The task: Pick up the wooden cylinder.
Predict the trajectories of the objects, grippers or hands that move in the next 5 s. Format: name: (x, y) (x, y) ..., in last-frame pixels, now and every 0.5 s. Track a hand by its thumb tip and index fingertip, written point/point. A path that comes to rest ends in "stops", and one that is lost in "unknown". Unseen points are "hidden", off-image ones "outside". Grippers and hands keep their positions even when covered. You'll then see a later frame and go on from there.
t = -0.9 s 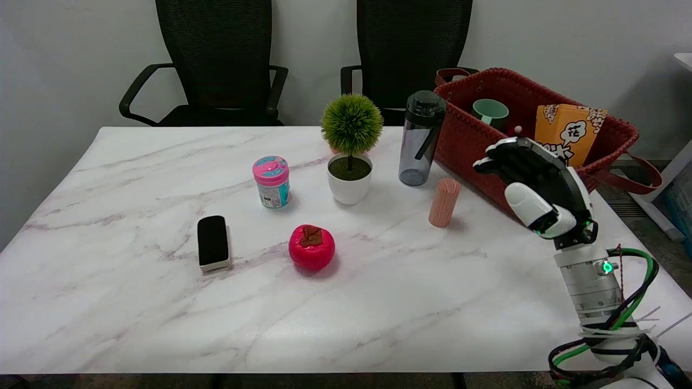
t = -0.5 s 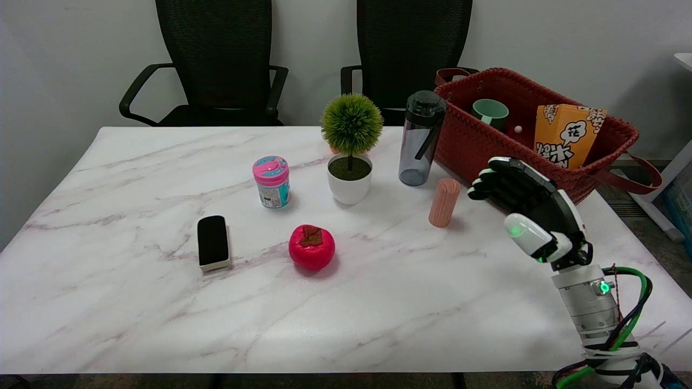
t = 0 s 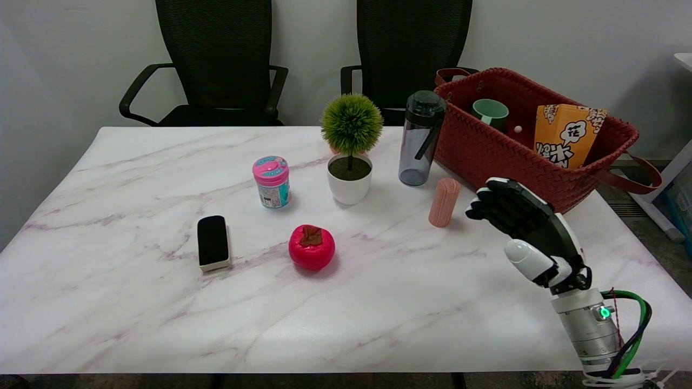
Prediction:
five-fingered robot hand: (509, 247)/(488, 184) (483, 231)/(476, 166) (457, 214)/(464, 148) (438, 202)/(458, 135) (448, 206)/(479, 140) (455, 210)/(490, 150) (457, 212)/(487, 160) (454, 211)/(481, 165) (450, 208)/(473, 166) (445, 206)/(465, 167) (439, 201)/(456, 166)

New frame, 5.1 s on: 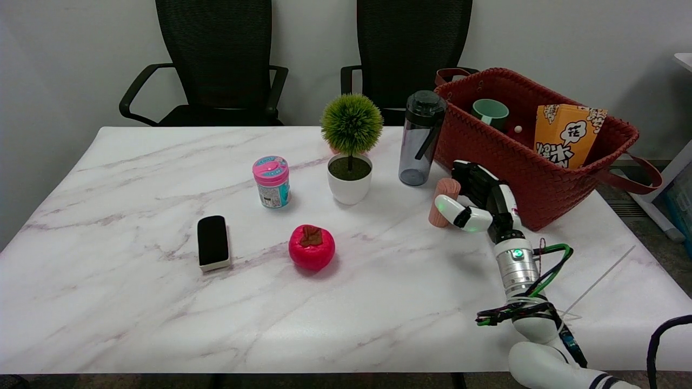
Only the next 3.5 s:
five-fingered robot hand: (438, 200)/(454, 165) (430, 193)/(443, 162) (426, 190)/(437, 161) (418, 189)/(428, 162) (414, 189)/(424, 165) (414, 185)/(418, 177) (418, 183)/(424, 180) (422, 182)/(428, 183)

